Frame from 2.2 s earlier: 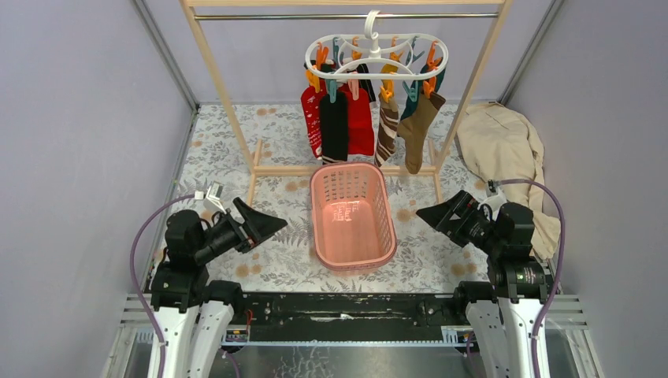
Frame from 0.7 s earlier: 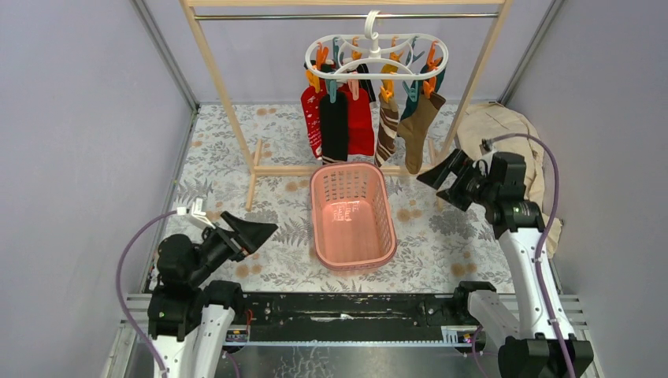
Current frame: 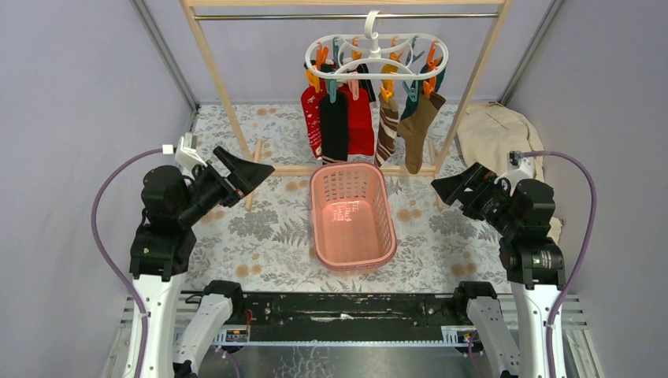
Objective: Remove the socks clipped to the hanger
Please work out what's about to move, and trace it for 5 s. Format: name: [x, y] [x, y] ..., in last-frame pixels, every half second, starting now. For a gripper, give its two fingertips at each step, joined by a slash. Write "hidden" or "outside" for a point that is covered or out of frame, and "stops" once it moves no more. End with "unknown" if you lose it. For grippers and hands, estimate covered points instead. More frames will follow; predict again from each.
brown sock: [417, 128] [417, 128] [417, 128] [417, 128] [418, 126] [419, 125] [416, 129] [413, 135] [410, 142] stops
robot's left gripper: [258, 180]/[274, 168] [262, 169]/[277, 158] [266, 179]/[281, 169] [283, 177]/[298, 168] [288, 180]/[304, 173] [308, 183]/[324, 180] [337, 193]/[353, 194] [359, 200]/[373, 201] [370, 200]/[386, 200] [374, 187]/[391, 187] [388, 187]/[391, 187]
robot's right gripper: [434, 181]/[456, 192] [435, 170]/[456, 183] [428, 163]/[444, 173] [405, 159]/[424, 166] [413, 150]/[425, 153] [415, 151]/[415, 151] [407, 160]/[407, 160] [401, 165]/[401, 165] [399, 167]/[400, 167] stops

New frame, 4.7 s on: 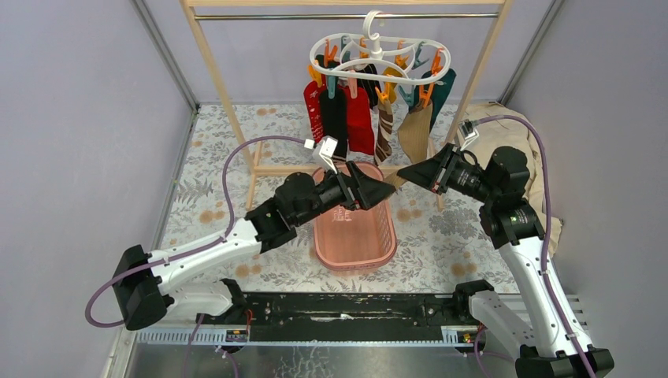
brown sock: [412, 141] [411, 144] [403, 149] [406, 151] [416, 159] [425, 157] [428, 152] [426, 151] [426, 151] [426, 151] [422, 162]
robot's left gripper: [378, 186]/[395, 186] [394, 185]/[394, 185] [390, 186]/[390, 186] [392, 185]/[392, 185] [406, 188]/[406, 188] [420, 178]/[420, 178] [423, 172]/[423, 172] stops
robot's right gripper: [399, 171]/[399, 171] [399, 172]/[399, 172] [398, 175]/[405, 179] [425, 139]/[442, 142] [440, 112]/[459, 117] [452, 102]/[474, 105] [440, 99]/[460, 97] [426, 93]/[446, 88] [421, 91]/[440, 86] [422, 84]/[441, 80] [426, 81]/[436, 79]

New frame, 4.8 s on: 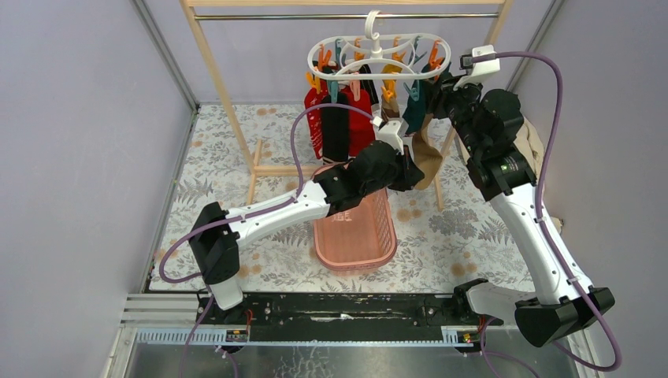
brown sock: [426, 151] [413, 183] [403, 194] [373, 191] [359, 209] [356, 233] [353, 242] stops
robot's left gripper: [421, 172]/[421, 172] [414, 178]/[414, 178] [403, 173]/[403, 173] [377, 162]/[377, 162] [363, 191]/[363, 191] [350, 223]/[364, 226] [342, 218]/[369, 222] [337, 204]/[362, 208] [305, 200]/[332, 200] [283, 168]/[311, 163] [305, 149]/[330, 149]
robot's right gripper: [424, 81]/[438, 78] [430, 80]/[435, 79] [416, 91]/[446, 86] [423, 128]/[457, 124] [418, 157]/[449, 155] [408, 175]/[436, 172] [405, 181]/[432, 179] [402, 183]/[429, 181] [394, 172]/[418, 171] [394, 171]/[416, 169] [398, 176]/[420, 174]

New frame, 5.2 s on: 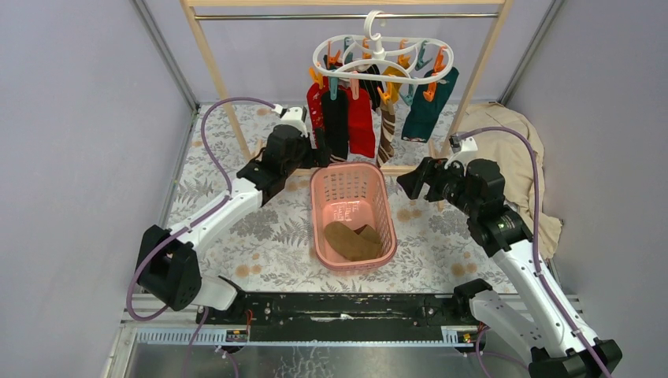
robot's left gripper: [304, 149]/[328, 148] [304, 139]/[321, 139] [312, 135]/[316, 135] [312, 128]/[314, 128] [312, 132]/[312, 132] [309, 130]/[309, 130] [330, 135]/[330, 135] [300, 152]/[329, 152] [296, 142]/[323, 141] [315, 138]/[328, 139] [321, 120]/[321, 120]
robot's right gripper: [398, 178]/[421, 176] [399, 179]/[421, 176] [400, 182]/[422, 179] [400, 186]/[421, 183] [400, 188]/[421, 186] [398, 190]/[418, 187] [385, 182]/[401, 180] [381, 184]/[397, 179] [384, 194]/[401, 188] stops

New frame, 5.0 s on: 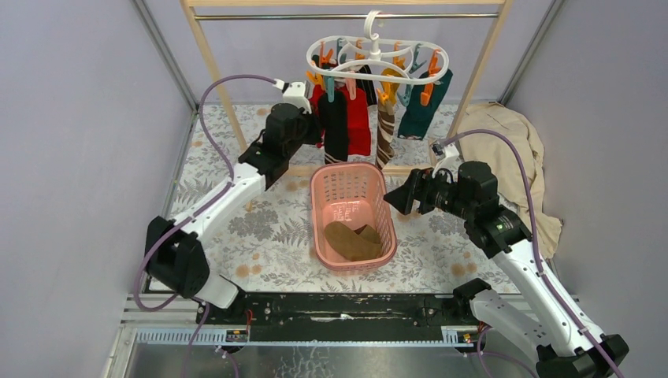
red patterned sock: [317, 117] [318, 129] [341, 153] [352, 164] [352, 166] [352, 166] [354, 166] [359, 168] stops
robot's left gripper: [321, 120]/[321, 120] [319, 130]/[319, 130] [342, 159]/[342, 159] [355, 175]/[355, 175] [364, 184]/[364, 184] [365, 187]/[365, 187] [365, 193]/[365, 193] [360, 195]/[368, 192] [350, 186]/[364, 182] [348, 160]/[365, 158] [345, 134]/[366, 132]
robot's right gripper: [385, 196]/[403, 191] [373, 201]/[386, 194] [351, 200]/[367, 191] [354, 203]/[372, 193] [354, 205]/[373, 194] [353, 207]/[373, 195] [359, 206]/[368, 199] [364, 205]/[364, 205] [368, 210]/[368, 210] [368, 209]/[368, 209] [365, 199]/[365, 199]

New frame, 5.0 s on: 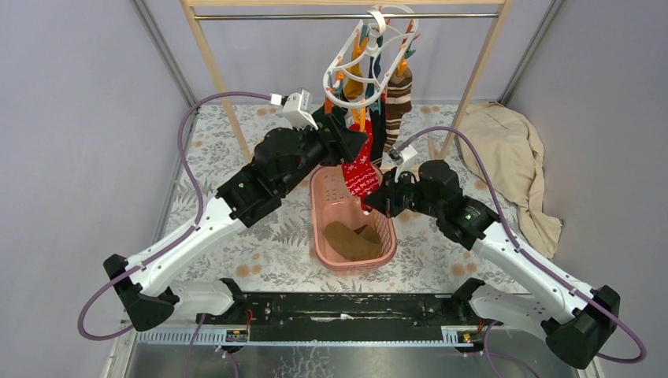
red patterned sock: [360, 166] [356, 165] [355, 166] [356, 166] [356, 166] [355, 166] [354, 165] [356, 185] [357, 207] [351, 218] [349, 222]
robot's left gripper: [346, 135]/[366, 134] [339, 118]/[361, 119] [338, 110]/[361, 114] [310, 107]/[338, 113] [335, 111]/[359, 119] [346, 106]/[366, 112] [347, 103]/[361, 107] [350, 103]/[356, 105] [339, 106]/[362, 113] [331, 120]/[357, 128] [316, 132]/[342, 141]
robot's right gripper: [365, 199]/[365, 199] [365, 194]/[365, 194] [366, 197]/[366, 197] [367, 199]/[367, 199] [366, 199]/[366, 199] [366, 200]/[366, 200] [366, 200]/[366, 200] [365, 201]/[365, 201] [364, 214]/[364, 214] [359, 222]/[370, 215] [360, 221]/[377, 212]

